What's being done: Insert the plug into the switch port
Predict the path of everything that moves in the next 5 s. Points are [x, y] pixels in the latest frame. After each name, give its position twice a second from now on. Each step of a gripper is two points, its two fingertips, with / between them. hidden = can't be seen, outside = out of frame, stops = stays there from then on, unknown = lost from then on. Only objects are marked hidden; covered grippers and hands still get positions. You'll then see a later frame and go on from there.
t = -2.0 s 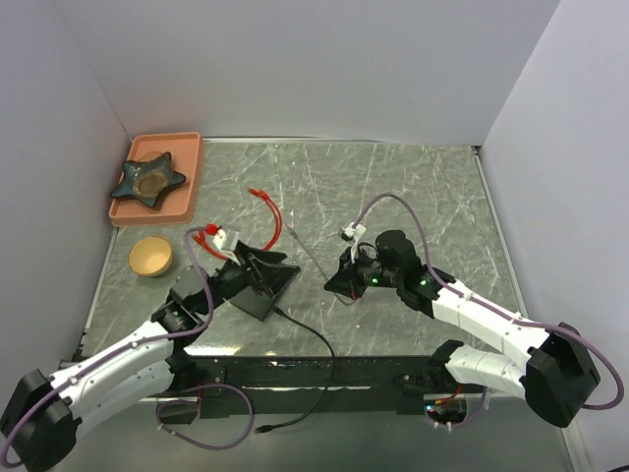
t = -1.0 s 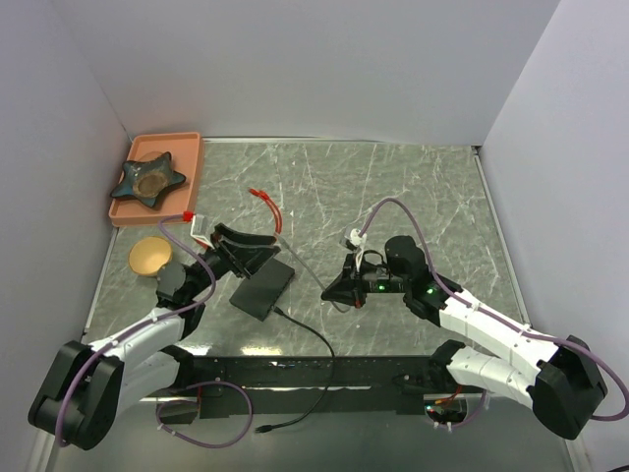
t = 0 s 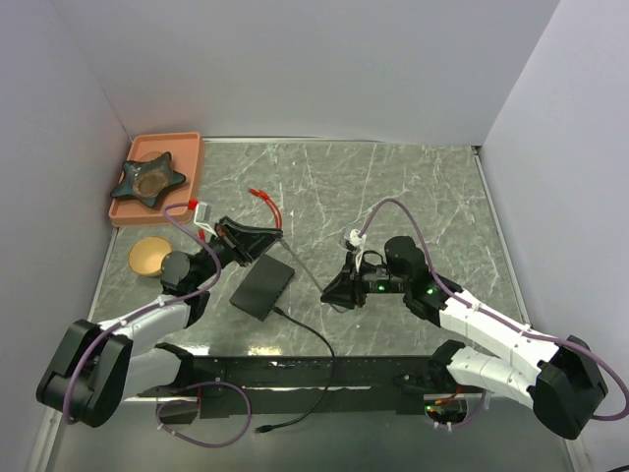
gray ethernet cable: [334, 301] [327, 302] [327, 305] [327, 305] [326, 305] [325, 304] [337, 308] [349, 310] [361, 311] [363, 316] [362, 321]
robot's left gripper: [280, 232]/[280, 232] [285, 244]/[286, 245] [288, 248]/[288, 248] [287, 245]/[288, 246] [288, 245]/[288, 246] [287, 244]/[287, 244] [261, 227]/[275, 238] [254, 238]/[274, 237] [246, 244]/[267, 238] [241, 253]/[263, 245] [236, 271]/[259, 260]
robot's right gripper: [320, 299]/[322, 292] [302, 278]/[309, 254] [291, 262]/[295, 251] [290, 263]/[291, 257] [290, 261]/[290, 258] [289, 259]/[290, 257] [295, 267]/[296, 265] [300, 280]/[301, 278] [308, 285]/[310, 283] [301, 291]/[302, 289] [297, 307]/[298, 305]

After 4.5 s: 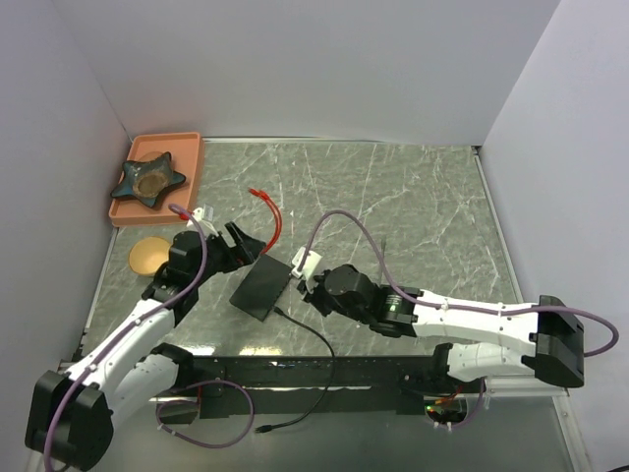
robot's left gripper: [241, 251]/[263, 244] [237, 268]/[259, 258] [239, 282]/[258, 272] stops
robot's right gripper: [301, 290]/[303, 288] [296, 307]/[298, 305] [303, 306]/[304, 304] [297, 305]/[298, 304] [298, 306]/[299, 304] [294, 306]/[296, 304] [294, 306]/[295, 304] [290, 305]/[292, 303] stops

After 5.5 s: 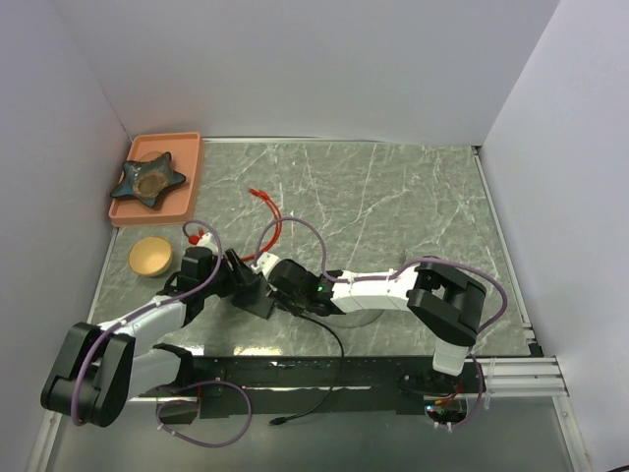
gray ethernet cable: [366, 323] [367, 321] [368, 319] [370, 316] [372, 315] [374, 314] [375, 313] [376, 313] [378, 309] stops
black network switch: [259, 286] [260, 285] [260, 284] [264, 281] [267, 280] [269, 281] stops
black power cable: [338, 375] [334, 374] [330, 374] [330, 371] [333, 371] [337, 371] [341, 371] [346, 371] [356, 367] [362, 365] [362, 365]
robot's left gripper: [243, 282]/[258, 276] [245, 281]/[261, 275] [248, 277]/[262, 272] [254, 274]/[268, 271] [256, 274]/[271, 272] [259, 275]/[275, 275] [260, 276]/[275, 277] [262, 278]/[277, 280] [257, 280]/[279, 280] [247, 277]/[270, 272] [237, 259]/[261, 253]
robot's right gripper: [286, 302]/[287, 300] [287, 301]/[287, 299] [287, 299]/[288, 297] [291, 297]/[292, 295] [292, 296]/[293, 294] [295, 296]/[295, 294] [295, 296]/[296, 294] [297, 296]/[298, 294] [297, 294]/[298, 292] [280, 289]/[291, 273] [283, 285]/[304, 259]

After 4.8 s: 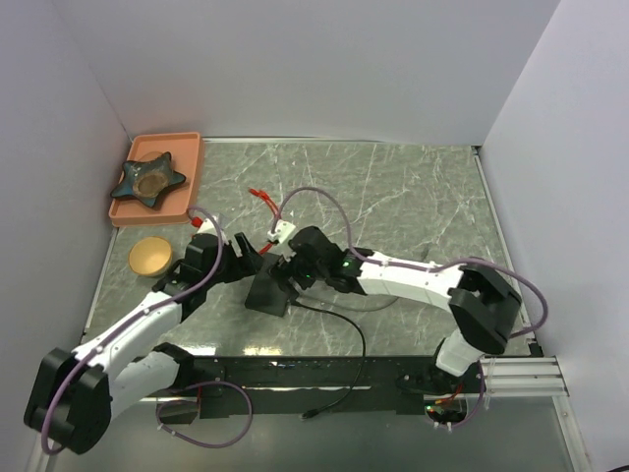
red ethernet cable: [265, 248] [265, 248] [265, 248] [266, 248] [266, 249] [269, 242] [291, 208] [310, 220] [306, 278] stops
robot's left gripper: [239, 266]/[263, 259] [232, 261]/[257, 254] [239, 245]/[262, 239] [264, 227]/[282, 225] [272, 234]/[285, 234] [278, 232]/[278, 232] [299, 191]/[299, 191] [312, 200]/[312, 200] [303, 242]/[310, 242] [313, 224]/[330, 226] [311, 236]/[328, 239]
robot's right gripper: [281, 287]/[300, 263] [286, 281]/[308, 256] [299, 273]/[323, 251] [304, 276]/[328, 255] [307, 276]/[331, 255] [308, 277]/[332, 255] [319, 269]/[345, 249] [332, 263]/[359, 242] [323, 271]/[349, 254] [328, 267]/[354, 251] [332, 270]/[359, 253]

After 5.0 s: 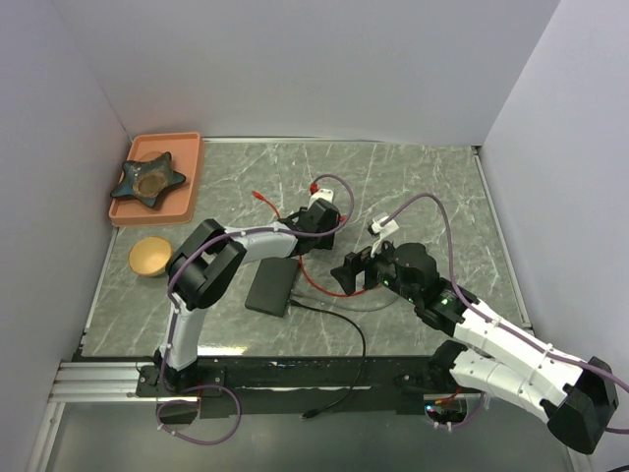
red ethernet cable: [306, 273] [306, 272] [306, 271] [310, 258] [313, 279] [318, 285] [318, 285] [318, 285] [318, 285] [330, 275] [346, 268]
robot's left gripper: [311, 236]/[328, 239] [305, 233]/[323, 236] [301, 233]/[317, 235] [307, 232]/[307, 232] [300, 249]/[300, 249] [309, 252]/[309, 252] [274, 244]/[300, 240] [240, 237]/[271, 226] [229, 245]/[259, 234] stops
robot's right gripper: [332, 270]/[359, 253] [330, 272]/[357, 255] [330, 272]/[356, 256] [327, 273]/[352, 257] [325, 259]/[348, 251] [309, 252]/[329, 251] [307, 233]/[331, 234] [304, 238]/[323, 237] [301, 239]/[317, 236] [311, 239]/[311, 239] [310, 235]/[310, 235]

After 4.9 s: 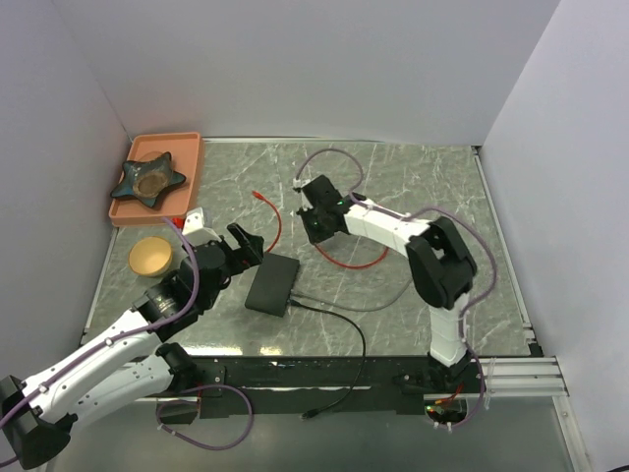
red ethernet cable: [344, 264] [356, 286] [347, 294] [346, 293] [344, 293] [340, 290] [340, 291] [340, 291] [340, 290] [342, 288] [343, 286]
robot's left gripper: [230, 248]/[260, 237] [240, 244]/[268, 238] [274, 240]/[294, 244] [286, 244]/[297, 249] [297, 248]/[299, 249] [301, 250]/[302, 250] [301, 250]/[302, 250] [302, 250]/[302, 251] [302, 250]/[302, 250] [289, 242]/[305, 250] [276, 238]/[295, 242]
robot's right gripper: [312, 240]/[312, 240] [309, 263]/[309, 263] [306, 275]/[306, 275] [306, 276]/[306, 276] [306, 277]/[306, 277] [299, 279]/[301, 263] [293, 273]/[295, 264] [295, 266]/[297, 258] [297, 265]/[298, 262] [298, 262]/[298, 262] [303, 264]/[303, 264]

